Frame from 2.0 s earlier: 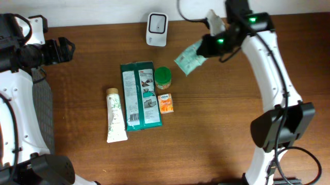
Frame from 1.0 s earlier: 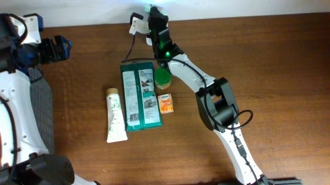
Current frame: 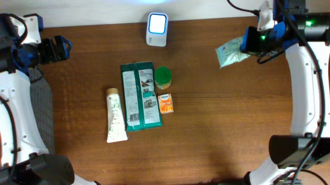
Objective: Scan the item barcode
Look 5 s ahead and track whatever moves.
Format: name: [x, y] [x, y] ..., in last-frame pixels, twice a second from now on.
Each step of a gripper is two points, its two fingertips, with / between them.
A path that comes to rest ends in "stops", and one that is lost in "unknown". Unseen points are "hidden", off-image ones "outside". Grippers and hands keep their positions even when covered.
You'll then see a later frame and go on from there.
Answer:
mint green wipes packet: [233, 51] [239, 74] [241, 78] [242, 82] stops
small orange tissue pack: [166, 103] [166, 103] [166, 104] [166, 104] [164, 88] [166, 76] [170, 74] [163, 68] [161, 29] [161, 14] [161, 17]
robot's right gripper: [241, 47]/[241, 47] [245, 71]/[245, 71] [228, 69]/[240, 73] [164, 104]/[171, 106] [167, 107]/[167, 107] [176, 77]/[176, 77] [177, 76]/[177, 76] [172, 53]/[173, 53] [164, 10]/[164, 10] [164, 21]/[164, 21] [167, 18]/[167, 18]

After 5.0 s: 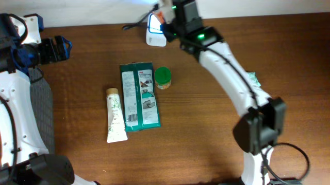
small orange tissue pack: [161, 17] [206, 57] [223, 78] [223, 81] stops
green-lidded jar: [163, 78] [163, 78] [163, 78] [165, 79] [167, 81] [170, 83] [169, 84] [167, 87] stops
robot's right gripper: [167, 18]/[167, 18] [215, 68]/[215, 68] [225, 83]/[236, 86] [152, 62]/[173, 56] [153, 71]/[170, 68] [161, 82]/[171, 79] [162, 89]/[165, 78] [160, 84]/[170, 63] [158, 90]/[168, 74] [160, 91]/[169, 77] [161, 92]/[169, 78]

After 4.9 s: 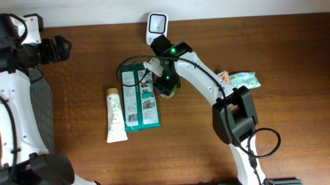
mint green wipes packet: [243, 82] [243, 82] [243, 82] [243, 82] [243, 82] [243, 82] [243, 82] [250, 84] [257, 87] [259, 88] [259, 88]
small orange tissue pack: [223, 81] [223, 81] [223, 81] [223, 81] hidden hidden [223, 81] [234, 79] [241, 80] [243, 80] [243, 80]
green-lidded jar: [167, 87] [167, 87] [163, 71] [159, 55] [160, 31] [161, 8] [176, 63] [224, 70] [233, 70] [236, 69] [236, 69]
robot's left gripper: [40, 50]/[69, 45] [40, 50]/[69, 45] [40, 50]/[69, 45] [40, 50]/[69, 45] [40, 50]/[69, 45] [40, 50]/[69, 45] [40, 50]/[69, 45] [40, 50]/[69, 45] [40, 50]/[69, 45] [40, 50]/[69, 45] [78, 49]/[78, 49]
robot's right gripper: [161, 92]/[169, 79] [162, 91]/[168, 81] [144, 70]/[151, 68] [157, 50]/[164, 50] [157, 17]/[162, 5] [159, 19]/[163, 8] [171, 63]/[181, 55] [218, 68]/[230, 66] [221, 58]/[244, 58] [157, 77]/[170, 76] [155, 86]/[167, 85]

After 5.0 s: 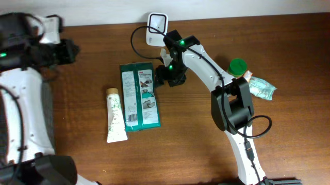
large green 3M package: [140, 97] [140, 97] [139, 97] [140, 95] [145, 94] [176, 69] [178, 25] [162, 7] [149, 13] [160, 34] [210, 80]
robot's left gripper: [78, 49]/[78, 49] [125, 90]/[125, 90] [124, 93]/[124, 93] [123, 93]/[123, 93] [122, 93]/[122, 93] [101, 74]/[106, 73] [75, 78]/[100, 72] stops
robot's right gripper: [155, 86]/[167, 85] [157, 83]/[169, 84] [144, 99]/[155, 100] [134, 93]/[141, 95] [138, 93]/[138, 93] [179, 61]/[179, 61] [174, 16]/[174, 15] outside [138, 14]/[138, 14] [143, 1]/[143, 0] [206, 75]/[207, 75]

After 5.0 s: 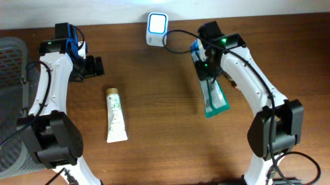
large green 3M package: [210, 80] [217, 95] stops
robot's left gripper: [75, 78]/[100, 72] [75, 78]/[100, 72] [75, 77]/[100, 72] [109, 92]/[109, 92] [112, 110]/[112, 110] [119, 104]/[119, 104] [112, 109]/[112, 109] [112, 112]/[112, 112] [113, 114]/[113, 114] [94, 103]/[95, 102] [82, 97]/[84, 96]
robot's right gripper: [206, 75]/[207, 75] [217, 76]/[233, 74] [162, 79]/[166, 80] [164, 82]/[166, 82] [165, 82]/[168, 82] [165, 81]/[168, 82] [165, 82]/[169, 82] [166, 82]/[169, 82] [166, 82]/[169, 82] [139, 92]/[148, 91] [114, 115]/[122, 112]

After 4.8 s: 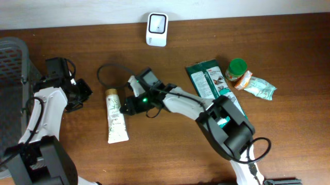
white tube with gold cap: [116, 117] [122, 116] [137, 114] [159, 110] [161, 108] [167, 103] [163, 103] [156, 104] [150, 107] [147, 109] [146, 109]
robot's left gripper: [82, 97]/[83, 96] [82, 97]/[83, 96] [82, 98]/[84, 97] [81, 99]/[85, 97] [80, 101]/[86, 96] [73, 105]/[93, 91] stops
robot's right gripper: [120, 111]/[128, 109] [117, 114]/[118, 114] [147, 107]/[147, 107] [163, 103]/[176, 98] [155, 113]/[156, 113] [167, 97]/[167, 97] [156, 106]/[161, 103] [160, 97]/[160, 97] [147, 106]/[147, 106] [146, 107]/[146, 107] [153, 96]/[162, 94]

